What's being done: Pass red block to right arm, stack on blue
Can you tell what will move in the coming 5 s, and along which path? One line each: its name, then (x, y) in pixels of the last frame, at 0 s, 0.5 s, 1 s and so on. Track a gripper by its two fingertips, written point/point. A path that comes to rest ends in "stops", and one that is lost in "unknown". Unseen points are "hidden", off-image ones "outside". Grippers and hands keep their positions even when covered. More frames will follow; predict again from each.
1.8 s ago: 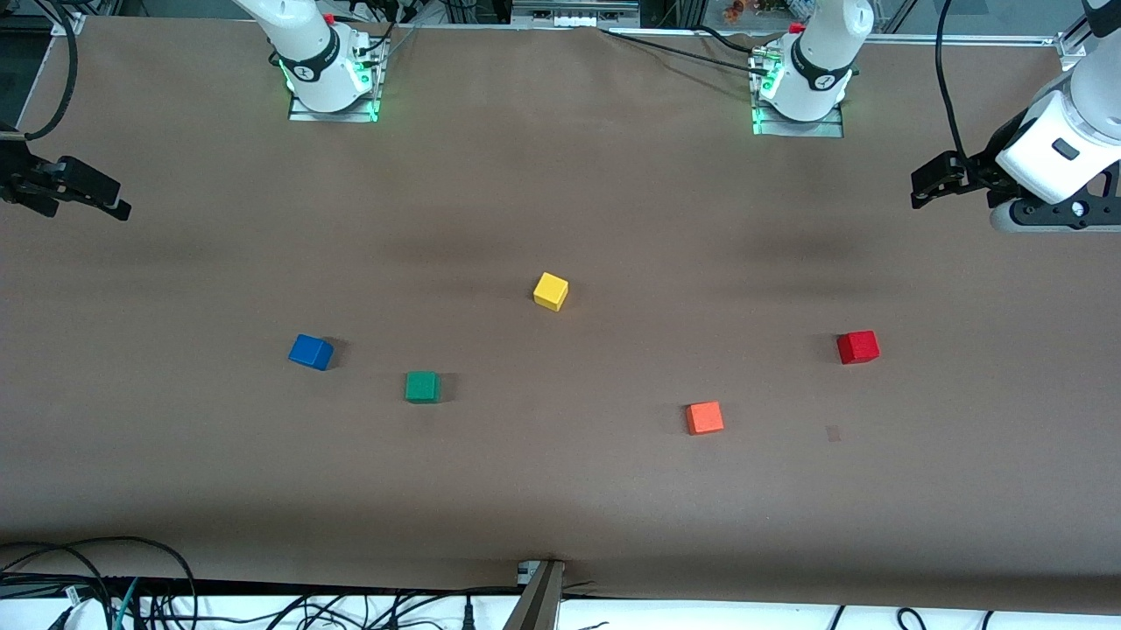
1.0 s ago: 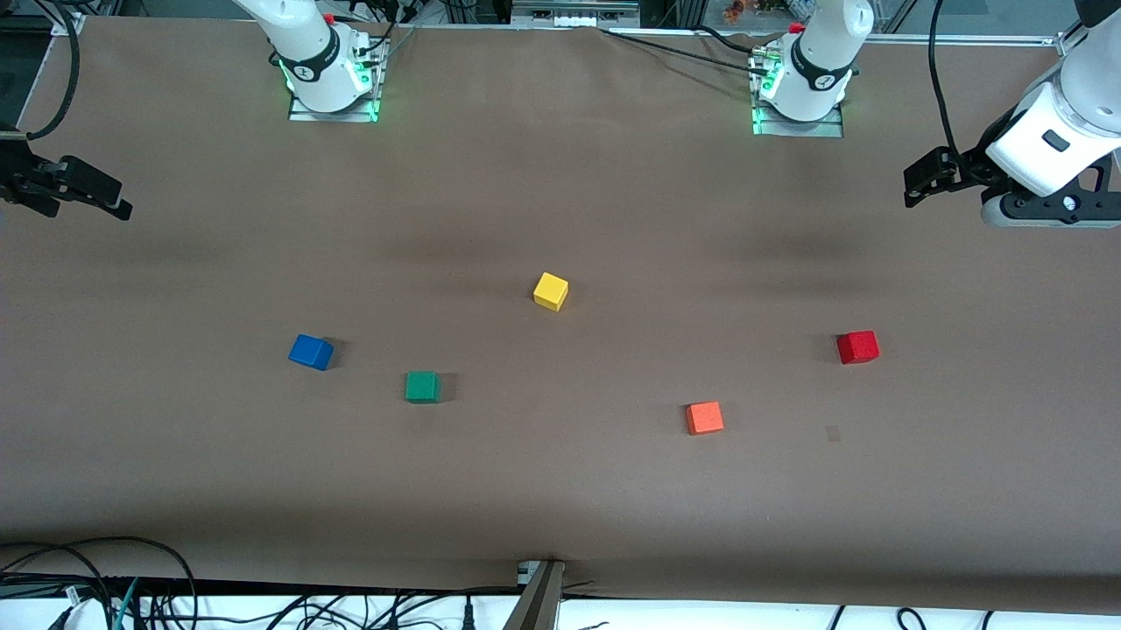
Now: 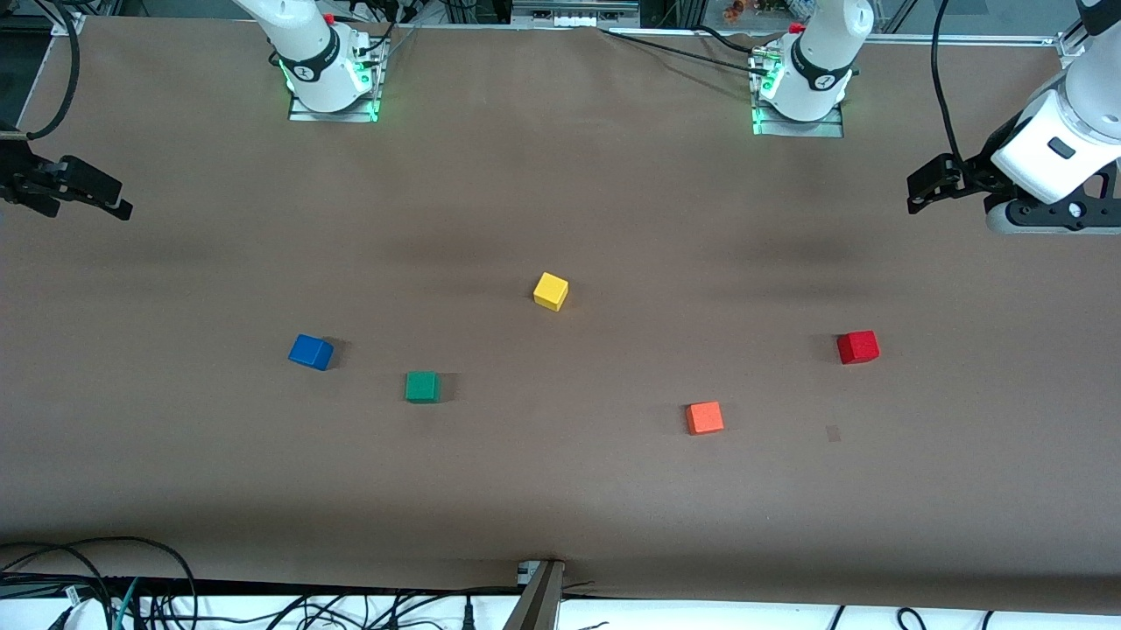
red block: (858, 347) (858, 347) (858, 347) (858, 347) (858, 347) (858, 347) (858, 347) (859, 348) (866, 356) (834, 359) (758, 351)
robot's left gripper: (912, 206)/(982, 207) (924, 212)/(995, 212) (916, 244)/(981, 242) (891, 290)/(950, 287) (863, 332)/(915, 329) (846, 340)/(893, 336) (835, 345)/(879, 341) (843, 345)/(869, 344) (856, 351)/(883, 358) (829, 353)/(856, 366) (744, 334)/(768, 353)

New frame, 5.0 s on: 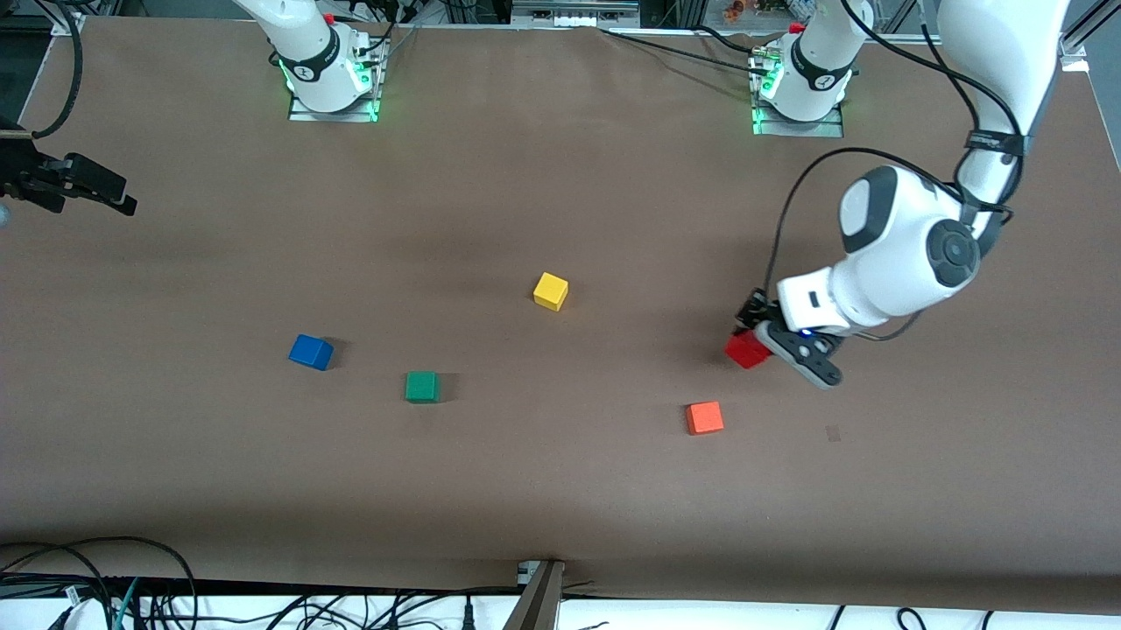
red block: (748, 348) (637, 313) (531, 282) (459, 257) (441, 247) (437, 248) (432, 247) (425, 246) (412, 251) (391, 262) (370, 274)
robot's left gripper: (736, 332)/(759, 351) (630, 291)/(651, 318) (513, 262)/(532, 299) (449, 236)/(466, 275) (433, 226)/(449, 265) (431, 228)/(448, 268) (423, 226)/(440, 266) (416, 226)/(433, 266) (420, 225)/(447, 283) (511, 281)/(547, 349) (712, 317)/(743, 377)
robot's right gripper: (64, 206)/(131, 209) (150, 214)/(202, 211) (285, 211)/(319, 202) (344, 215)/(348, 215) (411, 224)/(400, 232) (420, 240)/(394, 251) (454, 246)/(429, 260) (451, 251)/(433, 259) (445, 255)/(426, 264) (417, 263)/(408, 268) (379, 285)/(391, 285)

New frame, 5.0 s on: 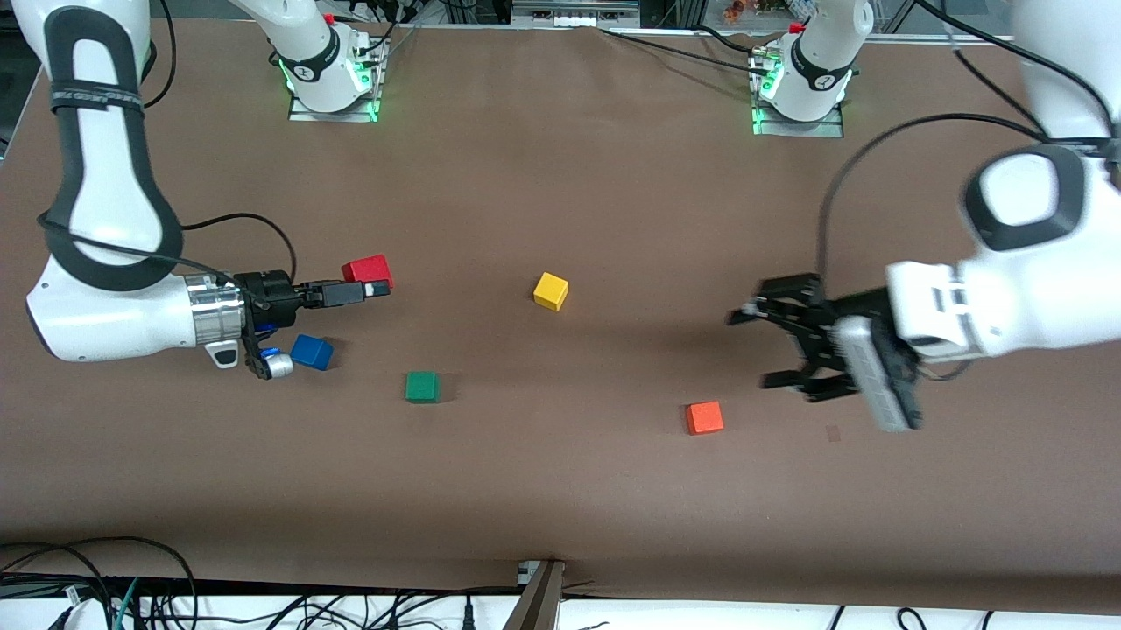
red block: (368, 275) (345, 304) (321, 330) (310, 336) (304, 338) stops
robot's left gripper: (728, 320)/(759, 378) (865, 297)/(909, 343) (938, 275)/(1002, 306) (938, 272)/(1006, 298) (942, 236)/(1013, 263) (933, 226)/(1001, 242) (921, 215)/(990, 227) (923, 226)/(993, 237) stops
robot's right gripper: (375, 286)/(389, 286) (341, 312)/(370, 306) (310, 345)/(339, 339) (292, 362)/(322, 357) (290, 352)/(320, 348) (282, 353)/(312, 349) (284, 354)/(313, 352) (276, 357)/(320, 353) (262, 346)/(313, 341) (205, 274)/(261, 270) (129, 196)/(193, 192)

